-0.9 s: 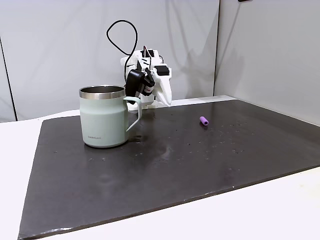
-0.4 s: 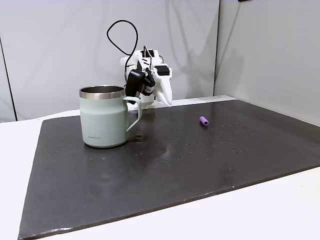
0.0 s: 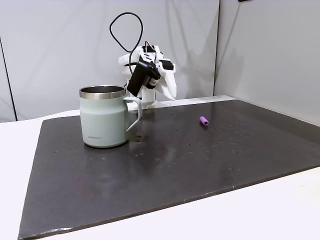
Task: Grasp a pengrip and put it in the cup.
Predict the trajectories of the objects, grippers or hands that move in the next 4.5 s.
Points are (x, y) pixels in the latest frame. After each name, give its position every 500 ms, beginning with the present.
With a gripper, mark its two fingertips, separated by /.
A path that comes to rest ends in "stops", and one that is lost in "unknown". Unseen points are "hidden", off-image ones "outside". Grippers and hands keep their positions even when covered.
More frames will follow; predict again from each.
purple pen grip: (204, 121) (204, 121) (204, 121) (204, 121) (204, 121) (205, 121) (202, 121) (194, 116) (149, 78) (98, 65)
white robot gripper: (174, 101)/(175, 98) (178, 98)/(181, 97) (195, 104)/(198, 101) (198, 105)/(207, 103) (196, 111)/(207, 110) (197, 121)/(207, 119) (198, 125)/(208, 124) (191, 120)/(197, 119) (146, 80)/(152, 79) (94, 66)/(99, 65)

